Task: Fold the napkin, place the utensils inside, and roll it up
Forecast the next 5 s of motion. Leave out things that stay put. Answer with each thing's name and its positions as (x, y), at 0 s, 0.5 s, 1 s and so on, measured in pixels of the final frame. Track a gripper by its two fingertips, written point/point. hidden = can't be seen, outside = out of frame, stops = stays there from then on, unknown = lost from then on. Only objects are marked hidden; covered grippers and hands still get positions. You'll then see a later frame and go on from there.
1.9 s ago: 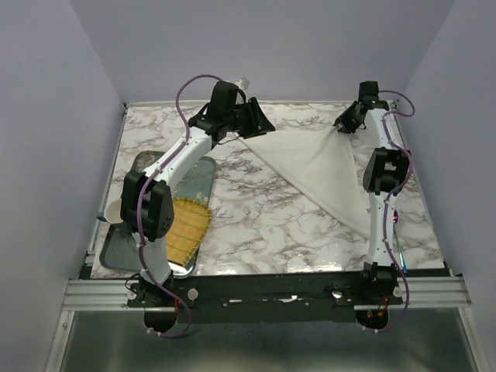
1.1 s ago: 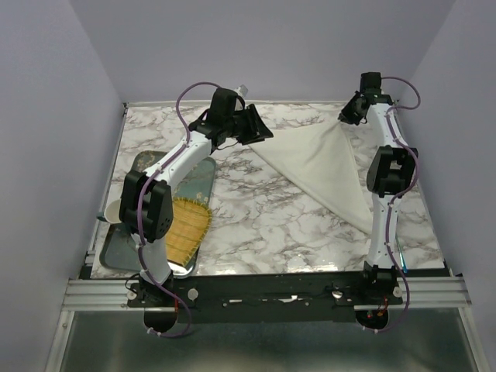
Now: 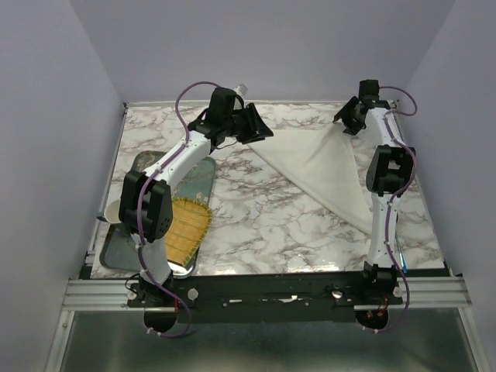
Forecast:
robot's left gripper: (265, 137)/(272, 133) (265, 137)/(272, 133) (264, 136)/(272, 133) (264, 136)/(272, 133) (263, 141)/(271, 137) (262, 142)/(269, 138) (251, 165)/(259, 161) (247, 163)/(256, 160) (238, 158)/(246, 154) (233, 155)/(242, 150) (233, 155)/(241, 150)
robot's right gripper: (335, 122)/(344, 131) (338, 126)/(340, 129) (335, 120)/(342, 128) (336, 123)/(338, 126) (343, 120)/(343, 120) (339, 128)/(339, 128) (292, 184)/(293, 184) (288, 187)/(300, 177) (287, 205)/(288, 199) (285, 216)/(285, 206) (283, 212)/(283, 208)

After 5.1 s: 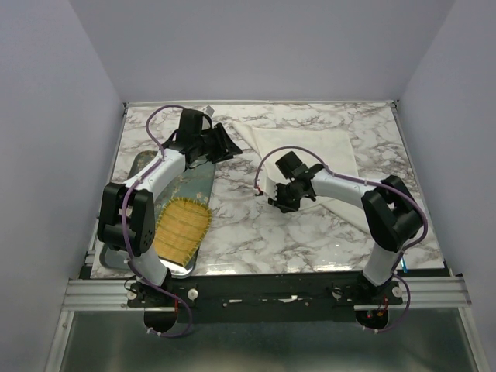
robot's left gripper: (233, 155)/(241, 151) (233, 155)/(241, 150) (233, 156)/(241, 151) (233, 156)/(241, 152) (232, 159)/(240, 155) (232, 161)/(240, 157) (232, 161)/(240, 157) (232, 162)/(240, 157) (238, 154)/(245, 149) (252, 123)/(253, 122) (251, 120)/(251, 120)
robot's right gripper: (283, 211)/(283, 209) (289, 190)/(289, 190) (310, 154)/(310, 154) (325, 140)/(325, 140) (335, 130)/(335, 130) (338, 129)/(338, 129) (343, 124)/(343, 124) (342, 128)/(342, 128) (342, 126)/(352, 120) (349, 142)/(360, 144) (352, 201)/(356, 204)

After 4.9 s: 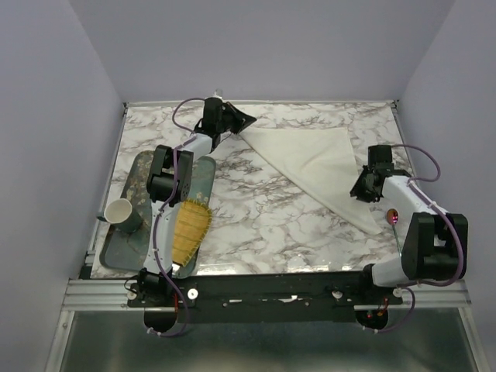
robot's left gripper: (253, 118)/(253, 118) (245, 127)/(245, 127) (242, 130)/(242, 130) (240, 132)/(240, 132) (265, 133)/(266, 132) (311, 153)/(317, 152) (314, 166)/(318, 165) (337, 194)/(338, 194) (335, 206)/(335, 206) (334, 209)/(334, 209) (326, 211)/(326, 211)
robot's right gripper: (353, 194)/(357, 197) (354, 212)/(357, 215) (356, 216)/(359, 220) (355, 228)/(357, 231) (364, 175)/(372, 182) (357, 121)/(367, 129) (351, 125)/(359, 131) (348, 142)/(353, 146) (347, 147)/(349, 149) (345, 148)/(347, 150) (346, 141)/(347, 142)

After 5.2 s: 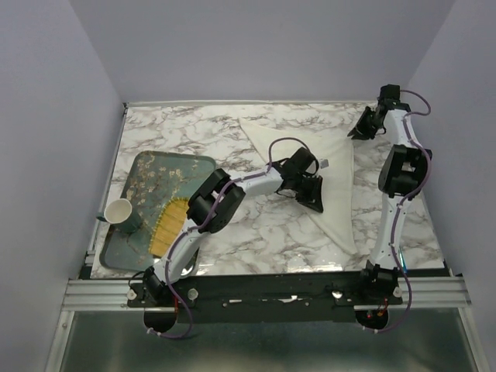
robot's left gripper: (321, 210)/(322, 211) (308, 151)/(308, 151) (272, 134)/(272, 134) (260, 135)/(260, 135) (260, 136)/(260, 136) (260, 134)/(260, 134) (261, 129)/(261, 129) (254, 132)/(254, 132) (248, 129)/(248, 129) stops
robot's right gripper: (348, 136)/(351, 138) (337, 169)/(343, 173) (320, 220)/(322, 221) (325, 227)/(326, 228) (341, 241)/(341, 241) (337, 247)/(337, 247) (341, 208)/(343, 209) (348, 184)/(349, 185) (351, 166)/(352, 167) (332, 173)/(333, 174) (348, 189)/(349, 190)

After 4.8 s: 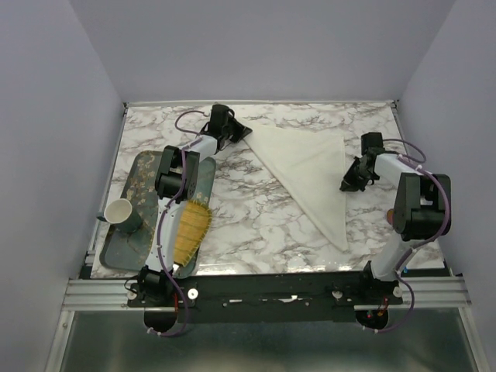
robot's left gripper: (248, 130)/(248, 130) (262, 132)/(263, 131) (271, 139)/(275, 136) (278, 131)/(281, 130) (267, 135)/(269, 134) (254, 131)/(254, 130) (251, 130)/(252, 129) (240, 118)/(242, 116) (259, 123)/(262, 121) (274, 136)/(277, 134) (267, 151)/(272, 149)
robot's right gripper: (342, 188)/(343, 189) (340, 184)/(342, 185) (338, 184)/(340, 185) (343, 170)/(345, 171) (354, 218)/(357, 221) (359, 225)/(361, 227) (364, 228)/(366, 230) (371, 214)/(376, 222) (386, 202)/(393, 222) (402, 225)/(400, 247) (400, 226)/(395, 244)

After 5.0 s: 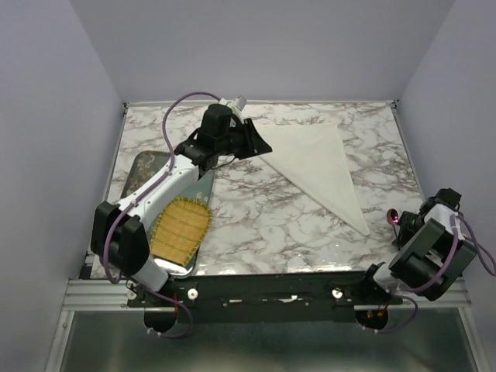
iridescent metal spoon: (398, 239) (403, 236) (401, 218) (376, 174) (324, 162) (315, 160) (312, 162) (311, 163) (306, 165) (285, 193) (282, 201)
robot's left gripper: (267, 150)/(272, 149) (254, 145)/(260, 144) (245, 144)/(250, 142) (251, 154)/(266, 150) (279, 179)/(294, 178) (276, 183)/(291, 182) (288, 171)/(297, 171) (288, 176)/(298, 175) (289, 177)/(289, 177) (265, 203)/(265, 203) (262, 209)/(262, 209)
robot's right gripper: (400, 227)/(395, 243) (397, 235)/(397, 235) (403, 223)/(403, 223) (362, 166)/(362, 166) (308, 164)/(308, 164) (308, 165)/(308, 165) (305, 166)/(305, 166) (305, 168)/(305, 168) (300, 163)/(310, 169) (289, 199)/(294, 179) (282, 199)/(280, 185)

